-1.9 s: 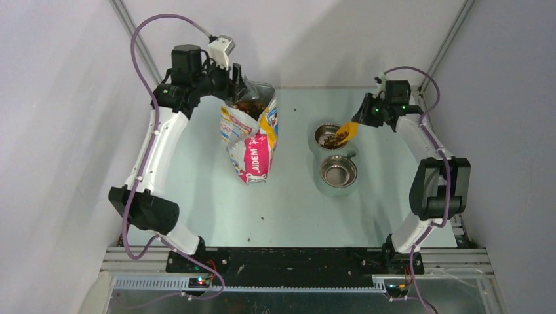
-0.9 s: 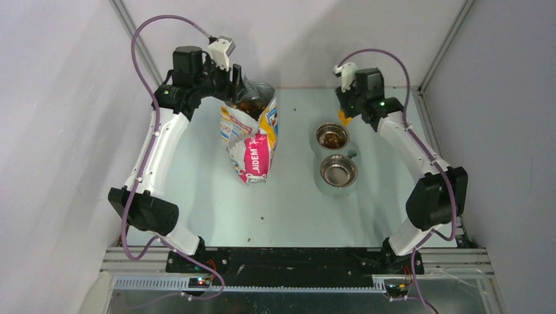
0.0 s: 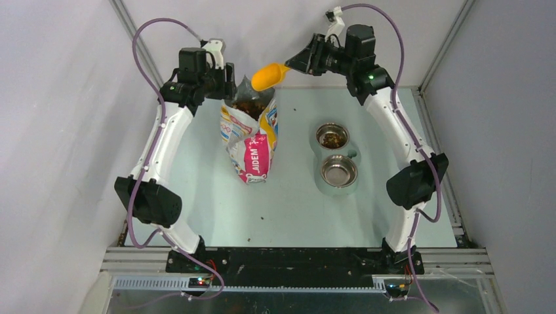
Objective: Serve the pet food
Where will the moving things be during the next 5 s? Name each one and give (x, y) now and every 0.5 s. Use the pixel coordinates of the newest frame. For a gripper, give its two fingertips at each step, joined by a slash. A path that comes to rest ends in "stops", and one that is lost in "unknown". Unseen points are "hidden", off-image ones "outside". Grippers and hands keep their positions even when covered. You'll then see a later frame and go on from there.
yellow plastic scoop: (271, 76) (261, 82) (258, 96) (256, 105) hidden hidden hidden (255, 104) (255, 101) (258, 97) (259, 99)
robot's left gripper: (220, 88)/(236, 90) (228, 96)/(234, 97) (234, 98)/(234, 98) (237, 98)/(237, 98) (238, 99)/(238, 99) (238, 99)/(238, 99) (234, 97)/(234, 97) stops
robot's right gripper: (287, 63)/(290, 63) (268, 68)/(272, 66) (263, 87)/(267, 84) (256, 98)/(260, 95) (255, 111)/(258, 106) (255, 114)/(258, 111) (252, 112)/(255, 111) (261, 98)/(263, 99) (266, 89)/(268, 92) (273, 85)/(275, 87) (273, 89)/(275, 90)

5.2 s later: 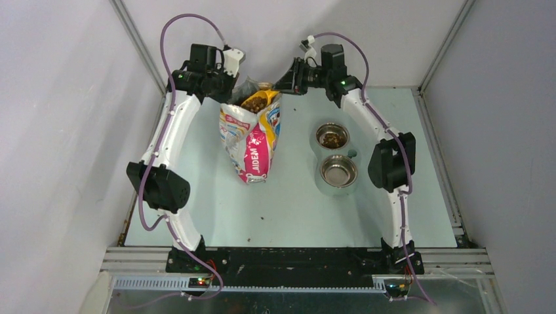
yellow plastic scoop: (260, 101) (261, 101) (267, 97) (274, 93) (281, 90) (304, 95) (326, 113) (355, 132) (360, 146) (357, 156) (353, 166)
robot's left gripper: (231, 96)/(231, 96) (231, 96)/(231, 96) (230, 96)/(230, 96) (230, 96)/(230, 96) (229, 97)/(229, 97) (230, 96)/(230, 96) (231, 96)/(231, 96) (235, 96)/(235, 96) (236, 96)/(236, 96) (237, 95)/(237, 95) (238, 88)/(238, 88)
robot's right gripper: (272, 89)/(275, 90) (274, 90)/(275, 93) (284, 89)/(285, 93) (293, 85)/(293, 89) (302, 80)/(301, 85) (322, 87)/(322, 92) (348, 104)/(347, 109) (375, 126)/(375, 130) (382, 144)/(382, 147) (380, 156)/(382, 159) (370, 158)/(373, 160)

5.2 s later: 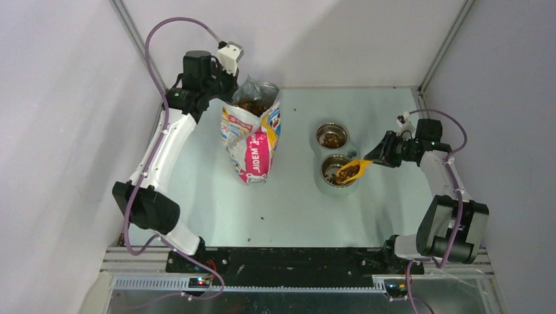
yellow plastic scoop: (352, 170) (349, 163) (348, 156) (338, 161) (343, 162) (315, 116) (277, 92) (259, 92) (258, 104) hidden hidden
robot's left gripper: (239, 87)/(239, 87) (239, 90)/(239, 90) (240, 90)/(240, 90) (240, 90)/(240, 90) (240, 90)/(240, 90) (240, 91)/(240, 91) (234, 91)/(235, 91) (235, 96)/(235, 96) (238, 97)/(238, 97) (242, 98)/(242, 98) (243, 99)/(243, 99)
robot's right gripper: (365, 158)/(369, 160) (350, 152)/(354, 152) (354, 141)/(359, 139) (341, 149)/(345, 147) (344, 150)/(349, 148) (327, 106)/(331, 103) (279, 73)/(284, 70) (263, 76)/(268, 73) (259, 101)/(263, 98) (256, 108)/(260, 105) (255, 117)/(259, 114)

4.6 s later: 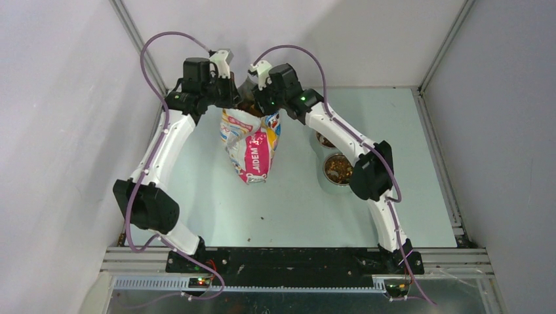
yellow plastic scoop: hidden hidden hidden hidden hidden (266, 101) (270, 99) (270, 99) (271, 95) (274, 94) (282, 90)
robot's left gripper: (242, 99)/(242, 99) (243, 99)/(243, 99) (242, 98)/(242, 98) (240, 99)/(240, 99) (240, 100)/(240, 100) (238, 95)/(238, 95) (238, 95)/(238, 95) (238, 96)/(238, 96) (235, 98)/(235, 98) (231, 95)/(231, 95) (232, 95)/(232, 95)
robot's right gripper: (256, 108)/(260, 105) (255, 117)/(258, 114) (257, 115)/(260, 113) (263, 109)/(266, 109) (273, 96)/(275, 97) (281, 89)/(283, 92) (284, 87)/(286, 89) (285, 88)/(287, 91) (290, 85)/(291, 89) (293, 86)/(293, 91) (299, 83)/(299, 88)

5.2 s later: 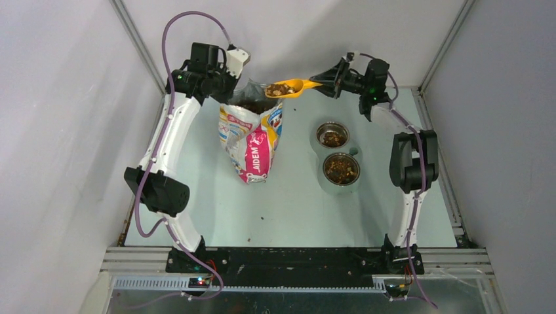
yellow plastic scoop: (288, 88) (312, 88) (337, 97) (361, 109) (360, 126) (354, 132) (346, 125) (354, 118) (338, 95) (291, 75) (261, 91)
robot's left gripper: (232, 95)/(232, 95) (233, 94)/(233, 94) (237, 92)/(238, 92) (240, 90)/(240, 90) (242, 88)/(243, 89) (240, 82)/(243, 84) (236, 79)/(244, 83) (230, 80)/(243, 84) (237, 88)/(247, 91) (234, 90)/(234, 90) (238, 91)/(238, 91)
robot's right gripper: (310, 80)/(309, 84) (334, 82)/(333, 86) (357, 92)/(356, 96) (381, 106)/(380, 110) (377, 121)/(378, 125) (367, 122)/(370, 125) (349, 114)/(354, 114) (357, 107)/(363, 105) (348, 94)/(354, 92) (300, 68)/(305, 65) (261, 88)/(265, 86)

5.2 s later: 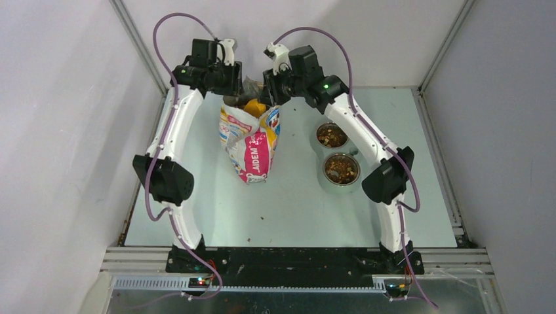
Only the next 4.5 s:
yellow plastic scoop: (256, 106) (257, 110) hidden hidden hidden (265, 104) (267, 100) stops
robot's left gripper: (231, 90)/(242, 92) (233, 104)/(234, 104) (238, 104)/(238, 104) (241, 104)/(241, 104) (243, 103)/(243, 103) (239, 102)/(239, 102) stops
robot's right gripper: (260, 100)/(264, 97) (259, 107)/(263, 104) (256, 114)/(260, 110) (258, 119)/(261, 116) (263, 113)/(265, 112) (268, 100)/(271, 100) (280, 86)/(282, 87) (284, 86)/(286, 87) (284, 85)/(286, 87) (281, 89)/(283, 92)

